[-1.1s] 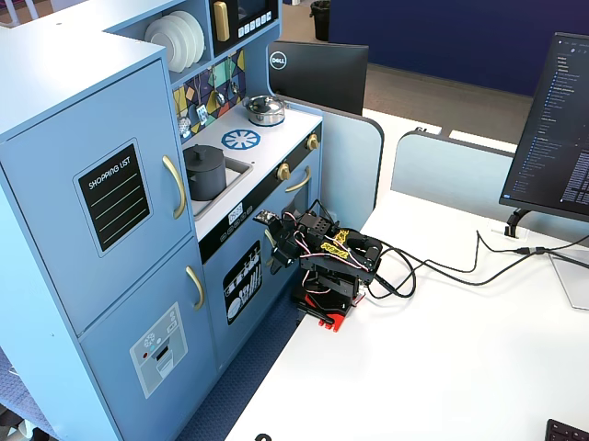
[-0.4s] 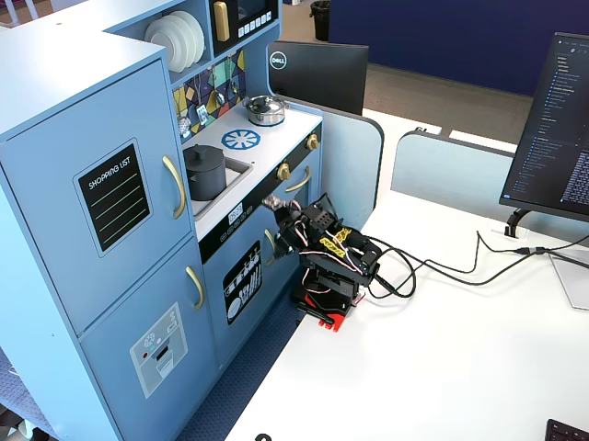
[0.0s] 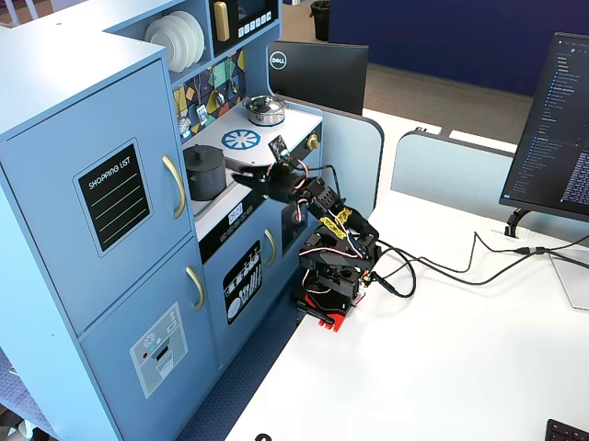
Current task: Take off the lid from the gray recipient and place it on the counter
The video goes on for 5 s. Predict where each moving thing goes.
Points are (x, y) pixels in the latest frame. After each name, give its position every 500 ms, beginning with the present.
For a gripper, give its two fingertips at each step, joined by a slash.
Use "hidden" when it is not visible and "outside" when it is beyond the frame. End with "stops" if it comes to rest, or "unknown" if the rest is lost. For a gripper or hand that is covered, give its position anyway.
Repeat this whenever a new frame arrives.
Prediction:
gray pot lid: (202, 157) (202, 157) (202, 157) (202, 157) (202, 152) (216, 132) (257, 132) (257, 138) (257, 144) (258, 149) (258, 149)
black robot gripper: (232, 175)/(240, 169) (208, 162)/(224, 151) (193, 161)/(202, 148) (189, 158)/(194, 150) (189, 152)/(192, 146) (208, 129)/(212, 125) (250, 128)/(256, 125) (249, 134)/(258, 131) (248, 140)/(260, 136) (246, 142)/(262, 138) (249, 152)/(266, 149)

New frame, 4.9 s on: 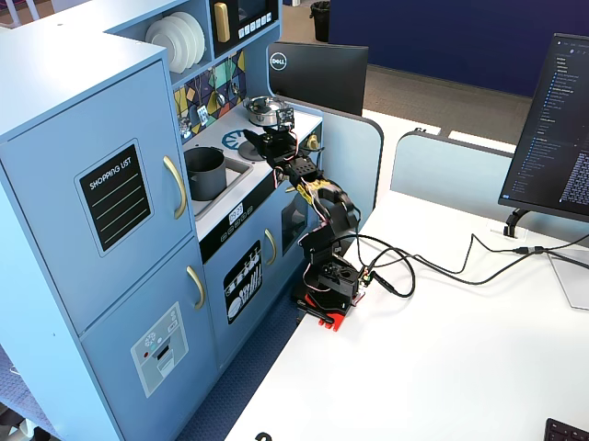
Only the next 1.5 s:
black robot gripper: (244, 130)/(264, 128) (271, 236)/(274, 233) (274, 268)/(276, 266) (274, 270)/(276, 268)

